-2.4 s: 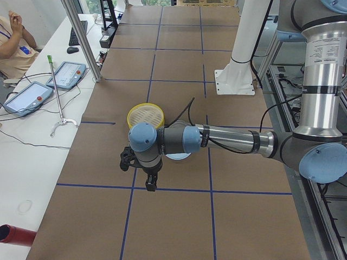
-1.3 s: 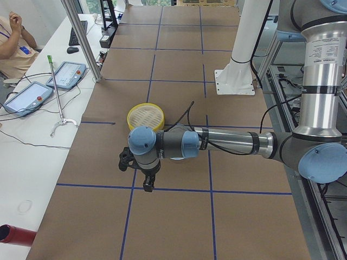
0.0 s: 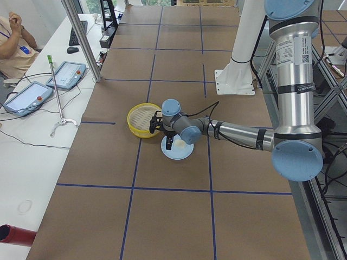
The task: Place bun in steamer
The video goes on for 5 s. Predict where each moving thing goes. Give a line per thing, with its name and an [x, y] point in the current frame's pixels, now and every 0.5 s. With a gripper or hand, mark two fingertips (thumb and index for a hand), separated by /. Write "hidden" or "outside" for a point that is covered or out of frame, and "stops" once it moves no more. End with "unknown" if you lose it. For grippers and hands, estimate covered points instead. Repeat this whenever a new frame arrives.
white bun: [179, 144] [179, 144] [179, 144] [179, 144] [179, 144] [175, 139] [164, 128] [153, 117] [149, 114] [150, 116] [150, 118]
robot gripper: [169, 149]/[170, 143] [173, 150]/[174, 143] [177, 151]/[178, 143] [177, 149]/[178, 143] [177, 148]/[178, 143] [172, 142]/[173, 138] [162, 131]/[163, 127] [151, 120]/[152, 116] [147, 116]/[148, 113] [148, 119]/[149, 115] [149, 121]/[150, 117]
human hand on the left: [11, 15]/[11, 12] [11, 15]/[10, 12] [10, 15]/[9, 12] [9, 16]/[8, 12] stops
human hand on the right: [13, 16]/[10, 13] [12, 16]/[9, 13] [12, 16]/[9, 13] [12, 16]/[8, 13] [11, 16]/[7, 13] [11, 16]/[7, 13] [10, 16]/[6, 14] [10, 16]/[5, 14] [9, 16]/[4, 15] stops

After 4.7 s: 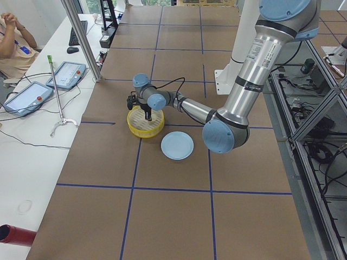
robot gripper: [149, 120]/[150, 116] [149, 121]/[150, 117] [149, 122]/[150, 117] [143, 128]/[145, 122] [136, 136]/[138, 129] [136, 168]/[139, 160] [143, 189]/[145, 181] [152, 194]/[153, 186] [160, 199]/[161, 191] stops
human hand on the left: [6, 17]/[4, 14] [5, 17]/[9, 13] [5, 17]/[10, 13] [6, 17]/[13, 13] [8, 17]/[16, 13] [8, 17]/[15, 14] [8, 18]/[14, 15] [8, 18]/[13, 15] [8, 18]/[12, 15] stops

